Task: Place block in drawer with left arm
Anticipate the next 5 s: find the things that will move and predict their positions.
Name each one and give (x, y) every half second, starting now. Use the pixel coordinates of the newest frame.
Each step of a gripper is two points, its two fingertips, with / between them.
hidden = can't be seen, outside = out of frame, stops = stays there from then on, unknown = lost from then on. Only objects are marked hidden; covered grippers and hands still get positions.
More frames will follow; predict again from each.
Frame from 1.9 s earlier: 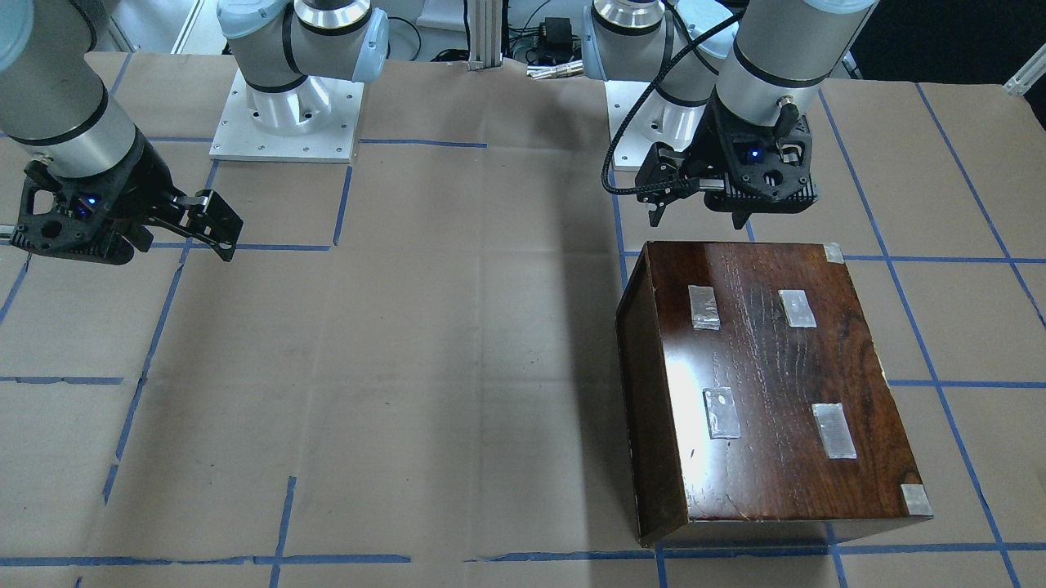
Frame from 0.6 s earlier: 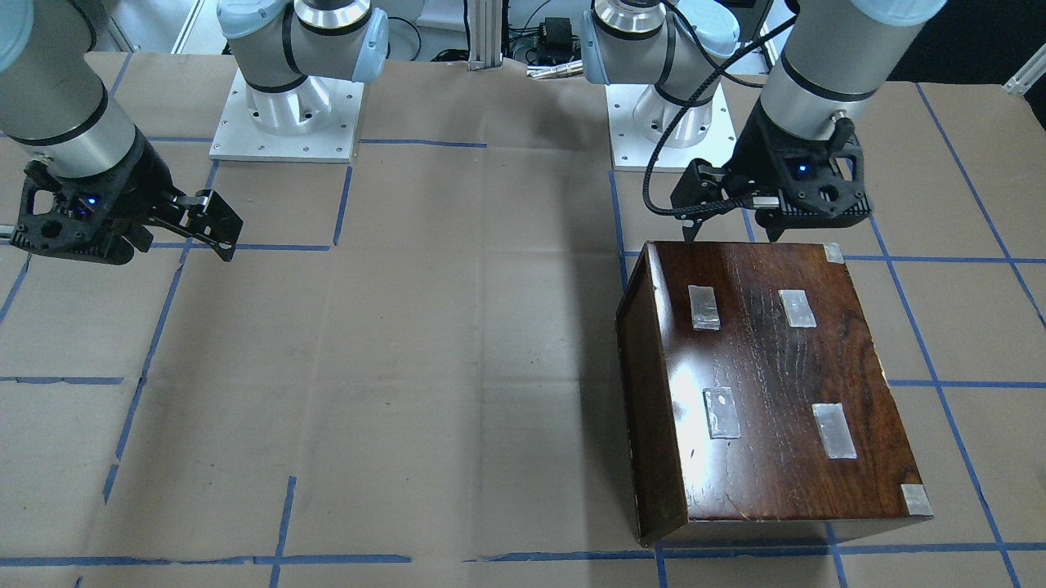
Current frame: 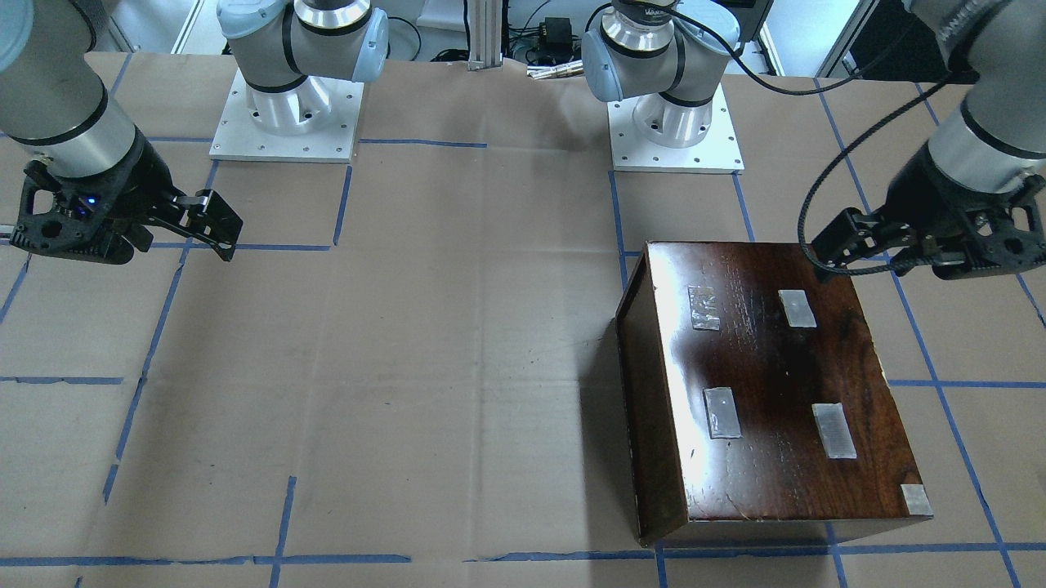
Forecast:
light wooden drawer: (784, 387) (784, 387) (784, 387) (784, 387) (784, 387) (784, 387) (784, 387) (784, 387) (787, 387) (796, 387) (808, 387)
robot's left gripper: (891, 271)/(820, 277) (982, 307)/(917, 312) (997, 331)/(938, 329) (977, 333)/(931, 327) (943, 354)/(901, 348) (921, 373)/(880, 367) (914, 388)/(872, 382) (913, 394)/(871, 389) (908, 398)/(867, 393) (919, 398)/(878, 393) (943, 392)/(902, 388)

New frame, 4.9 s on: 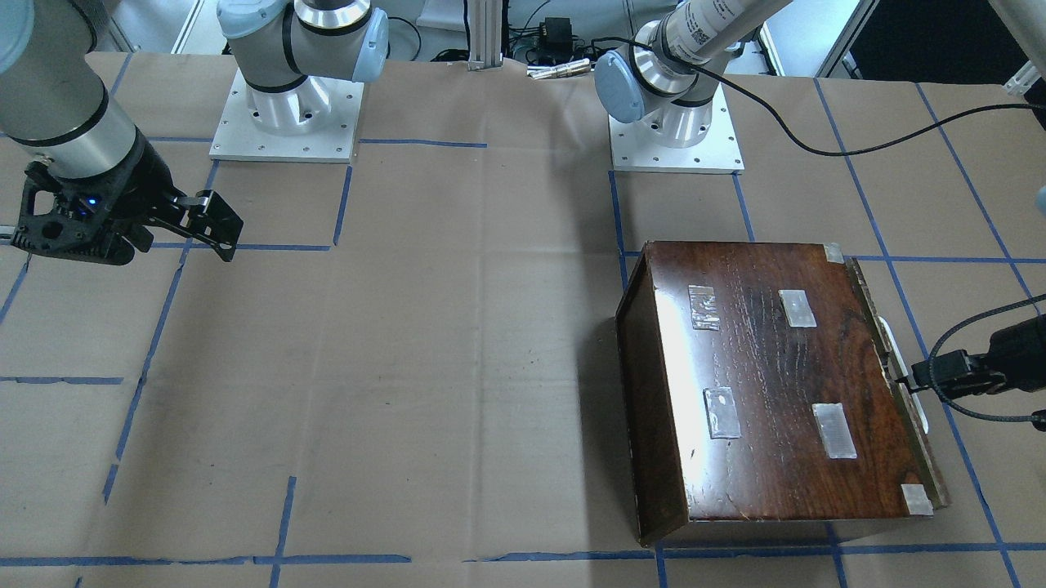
light wooden drawer: (802, 387) (827, 386) (851, 386) (870, 386) (875, 386) (881, 387) stops
robot's left gripper: (935, 395)/(893, 390) (963, 386)/(922, 382) (983, 382)/(942, 376) (1004, 378)/(960, 373) (1031, 371)/(985, 368) outside/(1021, 363) outside outside outside outside outside

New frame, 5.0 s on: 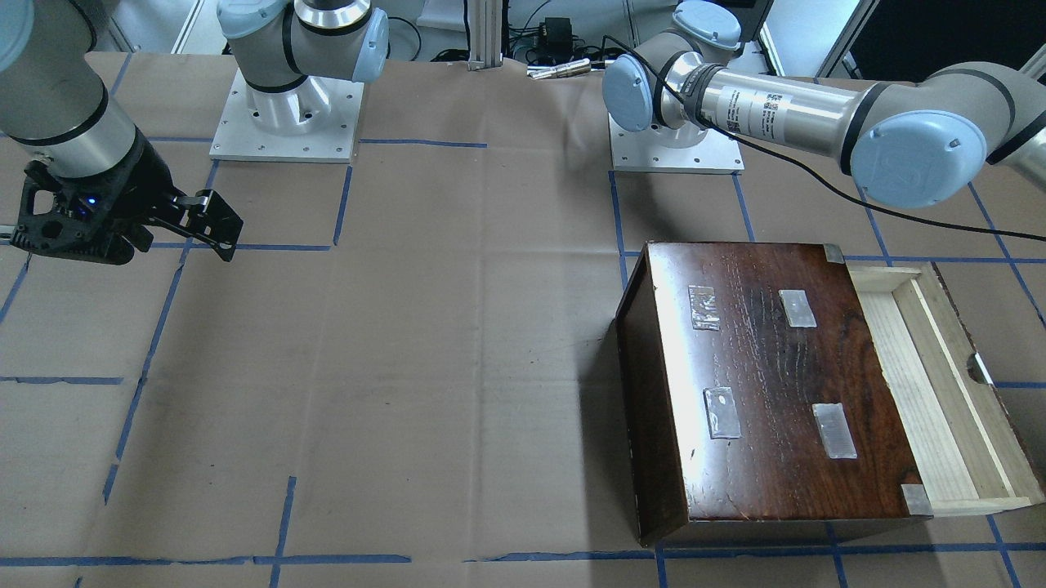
yellow block: hidden hidden hidden hidden hidden (1041, 315) (968, 316) (906, 319) (901, 328) (896, 337) (892, 345)
robot's left gripper: outside outside outside outside outside outside/(1040, 325) (970, 320)/(936, 323) (916, 324)/(881, 327) (911, 336)/(876, 338) (914, 336)/(877, 338) (943, 328)/(880, 331)

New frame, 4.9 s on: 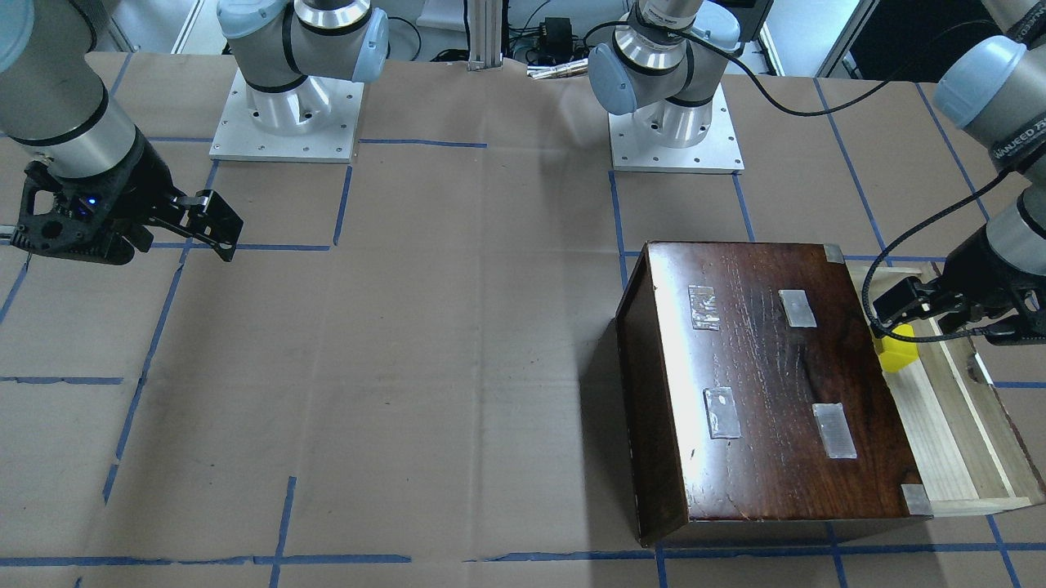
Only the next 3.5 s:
robot's left gripper: (932, 332)/(877, 334) (964, 306)/(896, 311) (928, 255)/(862, 266) (833, 231)/(766, 245) (748, 221)/(678, 232) (734, 221)/(661, 223) stops

